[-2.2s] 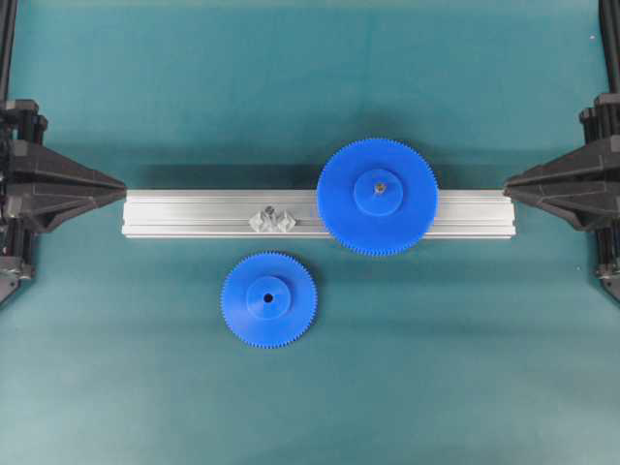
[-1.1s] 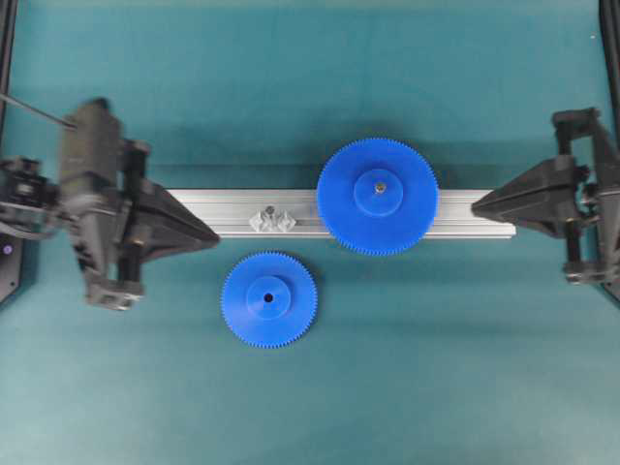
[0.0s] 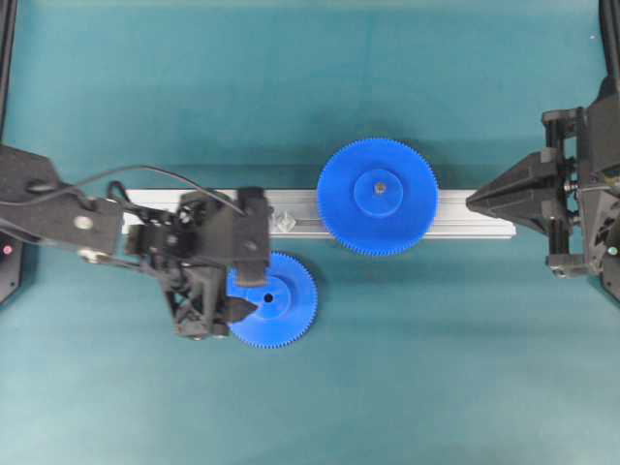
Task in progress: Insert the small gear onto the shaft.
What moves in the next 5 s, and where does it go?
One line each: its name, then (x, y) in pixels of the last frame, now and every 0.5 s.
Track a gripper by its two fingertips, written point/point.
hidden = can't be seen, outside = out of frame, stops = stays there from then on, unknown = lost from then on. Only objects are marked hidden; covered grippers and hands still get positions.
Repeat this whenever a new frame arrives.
small blue gear: (268, 299) (268, 299) (268, 299) (268, 299) (268, 299) (268, 299) (249, 298) (249, 272) (250, 247) (271, 228) (274, 201)
robot's left gripper: (269, 251)/(266, 316) (281, 262)/(278, 325) (282, 270)/(278, 332) (283, 272)/(279, 333) (292, 272)/(289, 333) (272, 278)/(270, 325) (275, 276)/(272, 324) (279, 260)/(274, 312) (269, 217)/(267, 270) (291, 192)/(288, 249) (293, 166)/(293, 222)
robot's right gripper: (473, 203)/(473, 191) (477, 196)/(478, 184) (478, 192)/(479, 181) (478, 192)/(479, 180) (478, 191)/(479, 180) (478, 192)/(480, 180) (484, 191)/(486, 179) (495, 191)/(496, 179) stops

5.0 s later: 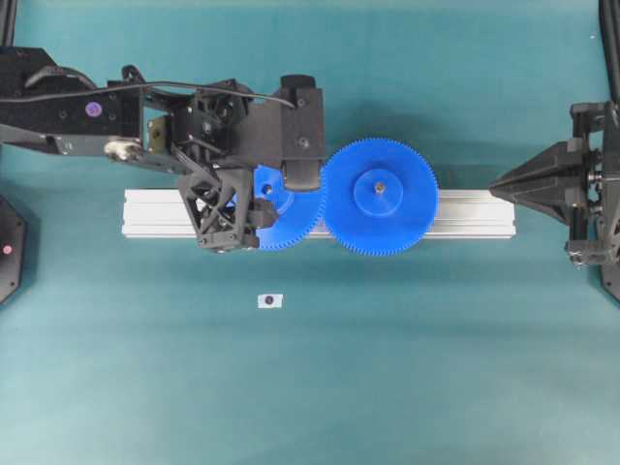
small blue gear: (274, 201) (274, 205) (274, 209) (273, 212) (272, 212) (272, 212) (272, 215) stops
robot's left gripper: (293, 165)/(293, 222) (292, 182)/(292, 234) (290, 189)/(290, 239) (281, 185)/(282, 234) (271, 184)/(272, 234) (276, 178)/(278, 235) (294, 173)/(296, 232) (298, 179)/(301, 236) (280, 152)/(285, 216) (246, 154)/(248, 222) (223, 178)/(219, 248)
robot's right gripper: (496, 189)/(497, 177) (496, 188)/(497, 176) (502, 186)/(503, 175) (503, 188)/(504, 176) (503, 188)/(504, 176) (503, 188)/(503, 177) (503, 188)/(504, 176) (505, 188)/(506, 176) stops

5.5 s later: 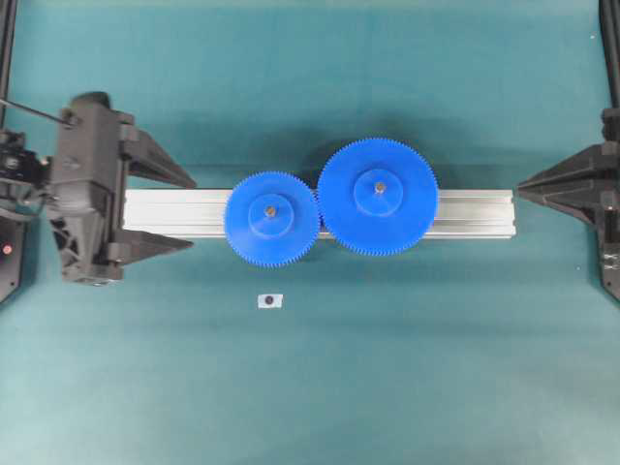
robot's left gripper: (206, 181)/(201, 250) (187, 180)/(183, 249) (172, 180)/(168, 249) (168, 183)/(165, 250) (166, 176)/(165, 243) stops

